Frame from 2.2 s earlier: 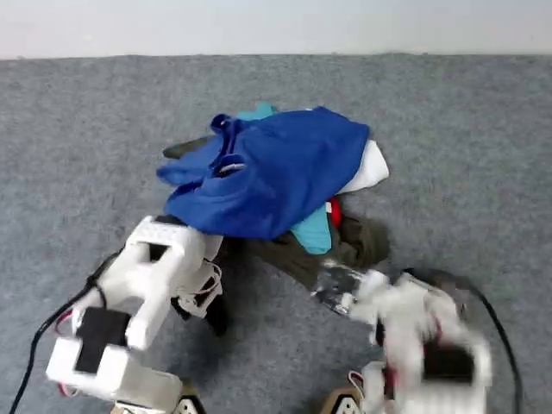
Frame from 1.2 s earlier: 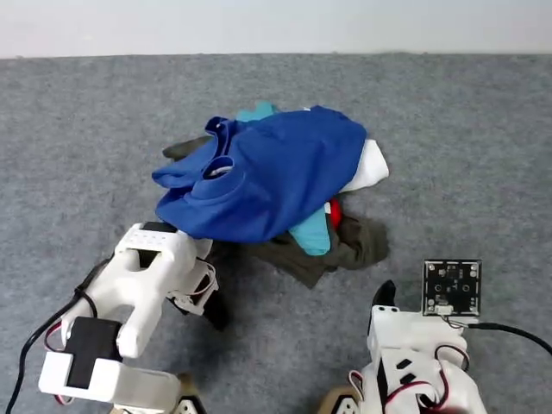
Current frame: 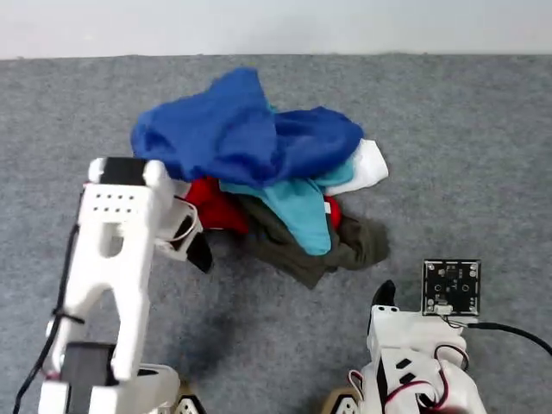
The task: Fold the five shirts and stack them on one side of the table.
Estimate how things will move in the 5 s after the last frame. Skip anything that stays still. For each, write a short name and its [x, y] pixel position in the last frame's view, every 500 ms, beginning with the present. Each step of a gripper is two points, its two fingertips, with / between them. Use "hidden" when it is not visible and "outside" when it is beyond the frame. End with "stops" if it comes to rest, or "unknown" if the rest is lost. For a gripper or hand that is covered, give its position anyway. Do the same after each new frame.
blue shirt: [240, 138] [247, 179] [243, 185] stops
left gripper: [210, 272]/[166, 255] [183, 301]/[138, 289] [149, 293]/[102, 292] [154, 294]/[107, 293] [161, 281]/[119, 283] [186, 296]/[142, 285] [205, 306]/[160, 286] [205, 302]/[159, 285] [210, 239]/[155, 223] [235, 236]/[181, 219] [256, 244]/[210, 226]
right gripper: [386, 283]/[392, 280] [386, 283]/[392, 280] [386, 283]/[392, 280] [386, 283]/[392, 280] [386, 283]/[392, 280] [378, 267]/[385, 264] [375, 252]/[382, 250] [386, 246]/[392, 243] [414, 254]/[454, 250] [404, 288]/[453, 280] [421, 312]/[468, 308]

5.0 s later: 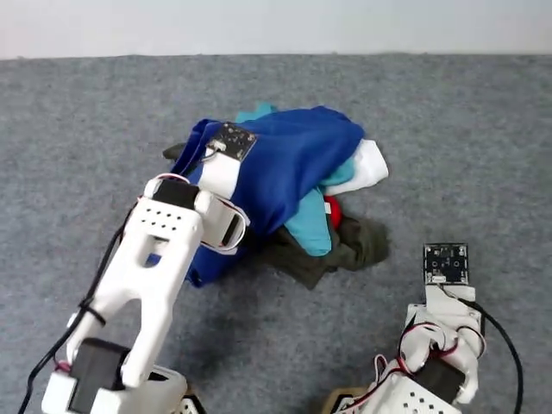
blue shirt: [244, 185] [251, 184] [248, 176] [203, 193] [158, 210] [112, 227] [140, 235] stops
teal shirt: [285, 171] [285, 173] [281, 170] [281, 169] [280, 169] [279, 168] [279, 168] [279, 168] [282, 166] [225, 152] [55, 151]
left gripper: [256, 244]/[210, 226] [241, 241]/[223, 233] [214, 220]/[205, 216] [176, 207]/[161, 206] [138, 194]/[117, 197] [100, 181]/[73, 188] [171, 188]/[115, 188] [279, 196]/[223, 179] [253, 185]/[240, 181] [192, 158]/[183, 156] [49, 132]/[31, 137]

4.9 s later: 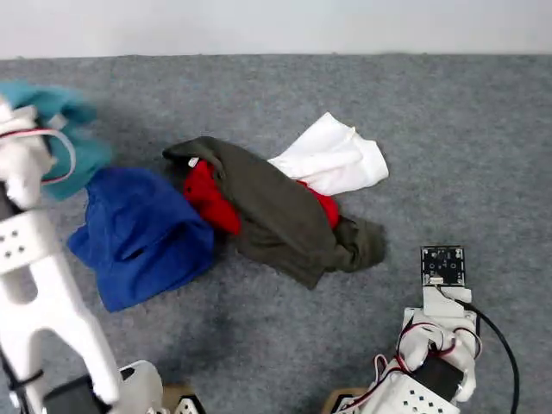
blue shirt: [140, 235] [146, 240] [149, 241] [145, 240] [139, 240] stops
teal shirt: [43, 140] [102, 194] [101, 199] [93, 194] [86, 185] [83, 181] stops
left gripper: [28, 129]/[19, 132] [135, 145]/[78, 155] [203, 211]/[155, 205] [193, 210]/[149, 210] [152, 159]/[101, 172] [204, 182]/[159, 182] [254, 213]/[217, 200] [256, 210]/[221, 197] [253, 203]/[218, 188] [253, 200]/[219, 183] [263, 208]/[231, 191]
right gripper: [419, 314]/[467, 310] [419, 314]/[467, 310] [419, 314]/[467, 310] [419, 314]/[467, 310] [419, 314]/[467, 310] [422, 312]/[469, 309] [425, 306]/[472, 303] [424, 300]/[469, 298] [420, 296]/[462, 294] [417, 292]/[457, 292] [417, 292]/[457, 292]

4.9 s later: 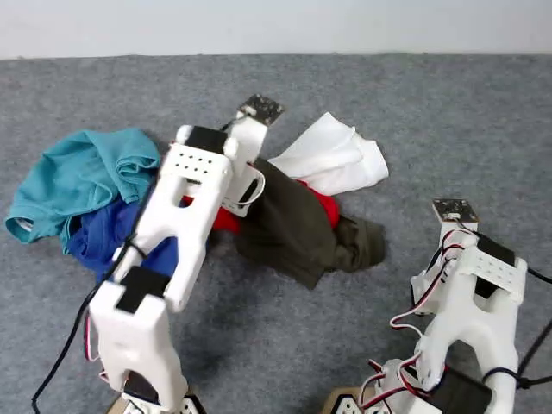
dark olive shirt: [281, 216] [281, 214] [245, 199] [175, 179] [73, 208] [84, 223] [82, 225] [76, 227] [69, 229] [62, 231] [62, 231]
red shirt: [260, 198] [260, 197] [260, 197] [260, 197] [260, 197] [260, 197] [260, 197] [259, 195] [257, 193] [254, 191] [275, 222]
left gripper: [263, 210]/[228, 191] [261, 202]/[245, 192] [223, 162]/[215, 158] [128, 131]/[119, 129] [45, 166]/[36, 167] [97, 160]/[41, 177] [169, 193]/[113, 192] [171, 209]/[116, 207] [154, 220]/[101, 223] [138, 231]/[86, 239] [138, 234]/[88, 241]
right gripper: [417, 292]/[457, 292] [417, 292]/[457, 292] [416, 294]/[456, 294] [412, 301]/[452, 299] [412, 301]/[452, 299] [412, 301]/[452, 299] [373, 253]/[411, 240] [351, 230]/[380, 217] [333, 213]/[352, 204] [315, 197]/[324, 191] [341, 224]/[350, 219]

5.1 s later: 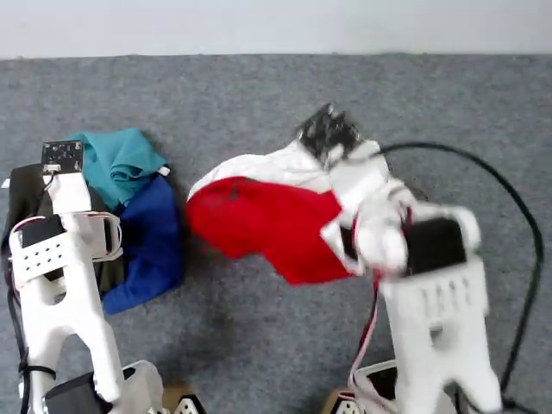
blue shirt: [129, 245] [129, 245] [129, 245] [129, 245] [135, 244] [139, 244] stops
red shirt: [279, 229] [324, 249] [315, 271] [311, 284] [315, 285] [317, 285] [317, 285] [317, 285] [317, 284] [329, 272] [367, 260]
left gripper: [138, 235]/[88, 241] [138, 235]/[88, 241] [140, 239]/[90, 245] [140, 239]/[90, 245] [158, 244]/[107, 244] [173, 249]/[122, 245] [174, 254]/[123, 247] [175, 256]/[123, 248] [175, 256]/[123, 248] [198, 263]/[148, 250] [201, 266]/[151, 252]
right gripper: [347, 229]/[355, 224] [384, 252]/[392, 247] [392, 270]/[401, 265] [386, 316]/[398, 307] [389, 297]/[410, 287] [391, 286]/[418, 274] [385, 304]/[414, 288] [386, 308]/[407, 295] [390, 302]/[401, 296] [405, 263]/[414, 258] [458, 249]/[467, 247]

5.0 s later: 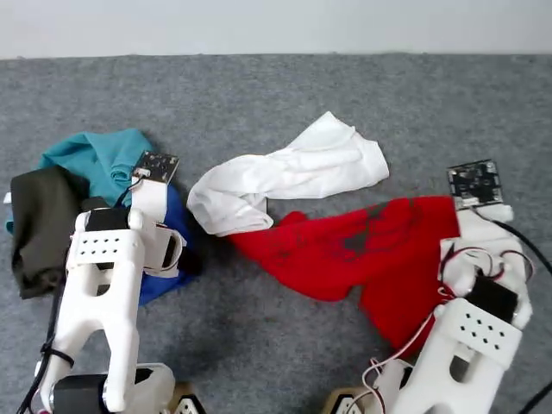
red shirt: [367, 260] [395, 244] [395, 244] [395, 245] [395, 247] [395, 247] [395, 245] [394, 241] [391, 239] [391, 239] [386, 241]
left gripper: [201, 266]/[151, 252] [248, 270]/[204, 250] [273, 281]/[231, 259] [277, 279]/[244, 258] [278, 266]/[257, 251] [273, 257]/[260, 248] [257, 243]/[247, 235] [224, 220]/[209, 209] [245, 229]/[217, 211] [285, 215]/[245, 195] [274, 212]/[250, 198]
right gripper: [458, 249]/[467, 247] [498, 235]/[506, 235] [498, 235]/[507, 235] [497, 238]/[506, 238] [494, 241]/[503, 241] [494, 241]/[503, 241] [497, 238]/[505, 238] [503, 233]/[512, 233] [492, 228]/[501, 228] [492, 228]/[501, 228] [485, 236]/[493, 236]

